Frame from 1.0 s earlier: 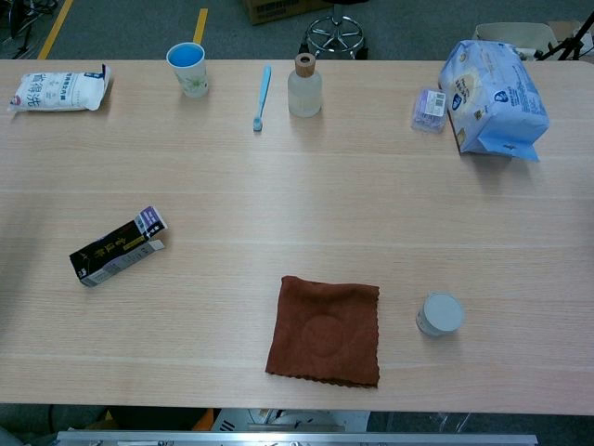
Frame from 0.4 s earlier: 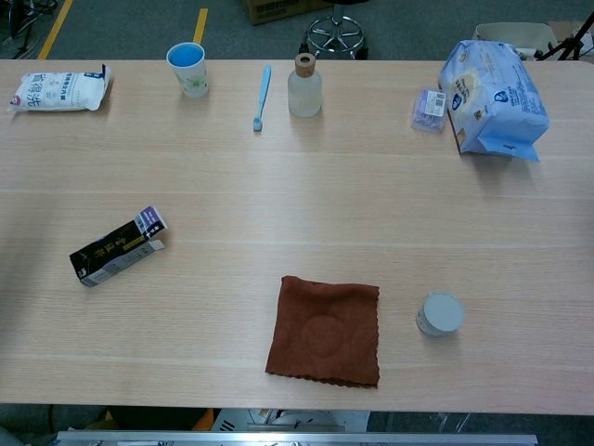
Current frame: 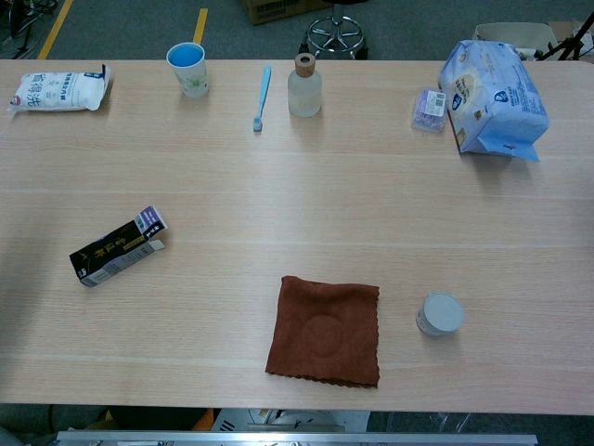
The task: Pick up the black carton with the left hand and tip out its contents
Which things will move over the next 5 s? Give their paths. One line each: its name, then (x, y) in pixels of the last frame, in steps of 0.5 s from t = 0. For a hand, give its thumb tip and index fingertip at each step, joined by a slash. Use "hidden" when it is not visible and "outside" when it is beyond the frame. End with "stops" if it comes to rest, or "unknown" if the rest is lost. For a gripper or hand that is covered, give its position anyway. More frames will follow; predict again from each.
black carton: (118, 248) (118, 248) (118, 248) (118, 248) (118, 248) (118, 247) (116, 247) (116, 247) (117, 249) (118, 247) (112, 236)
left robot hand: outside (21, 270)/(35, 193) (71, 280)/(90, 207) (88, 287)/(110, 220) (95, 283)/(114, 219) (89, 276)/(104, 211) (79, 267)/(90, 207) (81, 268)/(91, 223) (82, 268)/(88, 233) (82, 266)/(87, 231) (73, 253)/(79, 217)

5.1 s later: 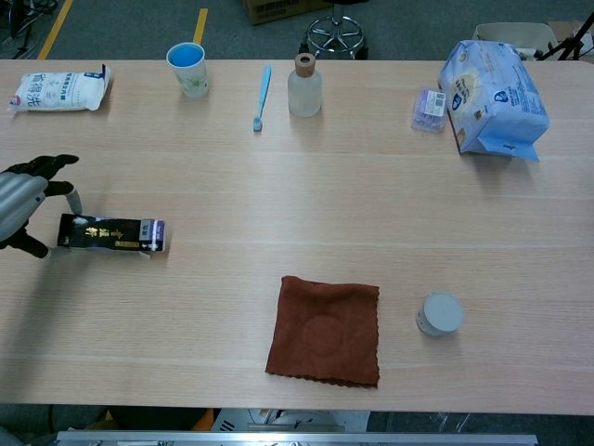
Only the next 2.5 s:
black carton: (111, 234) (80, 197) (70, 169) (57, 167) (54, 219) (51, 230)
small black bottle with red cap: hidden hidden (125, 183) (152, 190) stops
left robot hand: (71, 250)/(78, 214) (45, 212)/(58, 173) (31, 183)/(49, 144) (15, 178)/(34, 134) (9, 215)/(26, 156) outside

